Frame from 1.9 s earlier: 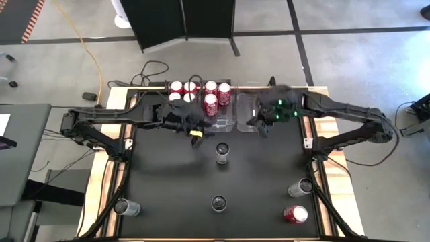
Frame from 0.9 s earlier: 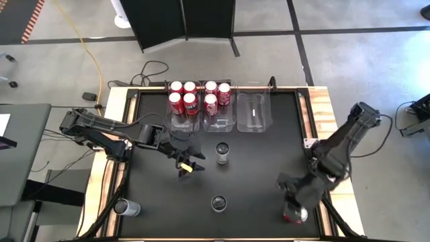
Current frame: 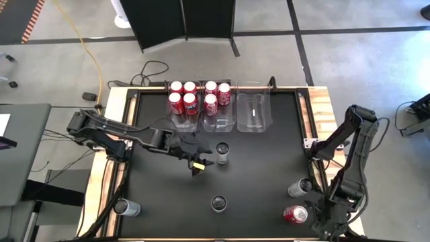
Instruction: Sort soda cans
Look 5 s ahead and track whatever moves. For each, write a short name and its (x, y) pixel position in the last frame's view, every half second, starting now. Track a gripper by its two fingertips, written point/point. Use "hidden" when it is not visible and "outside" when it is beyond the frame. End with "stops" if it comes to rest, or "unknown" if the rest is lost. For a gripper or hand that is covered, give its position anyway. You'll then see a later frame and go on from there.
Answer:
red soda can: (296, 214) (296, 214) (296, 214) (294, 214) (291, 213) (288, 212) (290, 207) (292, 202) stops
robot's left gripper: (213, 153)/(214, 163) (216, 155)/(218, 164) (225, 156)/(226, 165) (217, 158)/(218, 167) (215, 156)/(216, 165) (209, 156)/(211, 166) (207, 156)/(209, 166) (207, 159)/(208, 168) (202, 163)/(203, 172) stops
robot's right gripper: (327, 228)/(328, 225) (316, 223)/(325, 214) (309, 215)/(320, 206) (300, 211)/(313, 204) (291, 212)/(303, 204) (285, 214)/(297, 205) (287, 207)/(299, 199) (291, 201)/(303, 191) (292, 209)/(308, 200) (288, 208)/(305, 200) (285, 205)/(299, 199)

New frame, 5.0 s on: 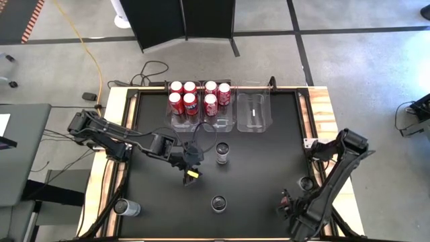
red soda can: (291, 203) (272, 196) (234, 138) (231, 127) (227, 115) (225, 108) (226, 110) stops
robot's left gripper: (201, 165)/(202, 174) (200, 163)/(201, 173) (191, 138)/(194, 147) (161, 130)/(167, 137) (157, 132)/(164, 137) (156, 132)/(163, 136) (156, 130)/(163, 134) (150, 141)/(156, 148) (139, 166)/(143, 174) (131, 179)/(134, 188) (121, 192)/(125, 205)
robot's right gripper: (285, 205)/(299, 199) (268, 196)/(281, 188) (235, 142)/(244, 129) (226, 101)/(233, 90) (222, 109)/(226, 97) (218, 108)/(222, 96) (218, 106)/(223, 93) (224, 88)/(232, 74) (236, 101)/(245, 89) (242, 133)/(251, 122) (237, 147)/(246, 135)

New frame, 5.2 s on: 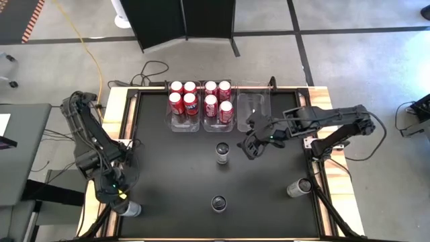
silver can with black top: (128, 208) (128, 208) (136, 198) (146, 185) (183, 152) (209, 139) (212, 140) (211, 141) (210, 140) (212, 140) (215, 141)
robot's left gripper: (122, 191)/(126, 207) (126, 196)/(129, 214) (118, 200)/(122, 215) (133, 179)/(136, 190) (173, 144)/(176, 155) (207, 128)/(206, 140) (204, 129)/(202, 142) (203, 132)/(200, 144) (200, 129)/(199, 142) (201, 129)/(198, 142) (212, 132)/(206, 146)
robot's right gripper: (237, 146)/(246, 135) (237, 146)/(246, 134) (236, 138)/(245, 127) (237, 139)/(247, 128) (247, 147)/(255, 135) (229, 143)/(234, 127) (208, 145)/(210, 129) (205, 143)/(206, 133) (206, 138)/(206, 135) (206, 150)/(205, 132) (206, 154)/(203, 137)

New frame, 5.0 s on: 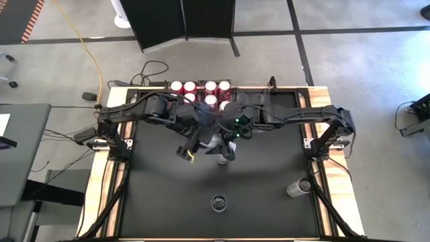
silver can with black top: (215, 141) (207, 123) (200, 104) (201, 95) (212, 85) (212, 84) (212, 82) (211, 85) (213, 92) (215, 101) (219, 101)
robot's left gripper: (212, 132)/(206, 146) (208, 129)/(204, 145) (189, 88)/(194, 104) (192, 83)/(199, 99) (209, 80)/(214, 95) (210, 79)/(214, 91) (210, 75)/(214, 87) (208, 73)/(213, 85) (205, 80)/(210, 91) (214, 93)/(218, 104) (215, 95)/(218, 106)
robot's right gripper: (206, 154)/(203, 137) (203, 146)/(202, 134) (192, 114)/(196, 100) (191, 102)/(196, 89) (201, 94)/(207, 81) (201, 94)/(207, 81) (201, 92)/(206, 78) (203, 96)/(207, 81) (225, 97)/(228, 84) (216, 97)/(217, 82) (210, 110)/(210, 94)

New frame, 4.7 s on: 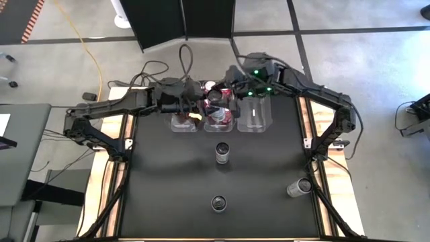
silver can with black top: (216, 105) (220, 98) (224, 91) (241, 81) (247, 88) (245, 92) stops
robot's left gripper: (215, 95)/(219, 106) (214, 94)/(218, 105) (209, 93)/(214, 105) (177, 87)/(186, 100) (177, 86)/(186, 99) (186, 92)/(193, 105) (202, 102)/(207, 115) (223, 103)/(226, 116) (227, 102)/(229, 114) (228, 104)/(230, 115) (225, 98)/(229, 109)
robot's right gripper: (211, 106)/(211, 91) (210, 108)/(211, 95) (209, 96)/(212, 86) (233, 75)/(240, 68) (243, 81)/(251, 77) (238, 86)/(245, 81) (236, 85)/(246, 79) (255, 76)/(265, 70) (262, 94)/(271, 88) stops

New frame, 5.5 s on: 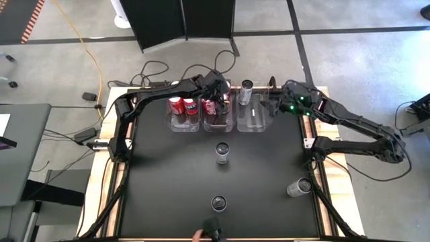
silver can with black top: (300, 188) (300, 188) (300, 188) (300, 188) (300, 188) (300, 188) (300, 188) (297, 186) (272, 155) (268, 131) (264, 106)
robot's left gripper: (223, 92)/(227, 102) (223, 91)/(229, 103) (218, 78)/(224, 91) (197, 98)/(203, 110) (190, 113)/(197, 125) (191, 120)/(197, 132) (192, 127)/(195, 136) (185, 122)/(189, 131) (179, 125)/(185, 133) (177, 130)/(182, 138) (170, 119)/(176, 127)
robot's right gripper: (259, 101)/(268, 98) (259, 119)/(267, 117) (267, 135)/(271, 135) (292, 160)/(302, 158) (300, 183)/(312, 177) (294, 190)/(310, 178) (298, 191)/(313, 182) (297, 186)/(307, 180) (277, 155)/(285, 149) (274, 112)/(283, 106) (266, 97)/(274, 91)

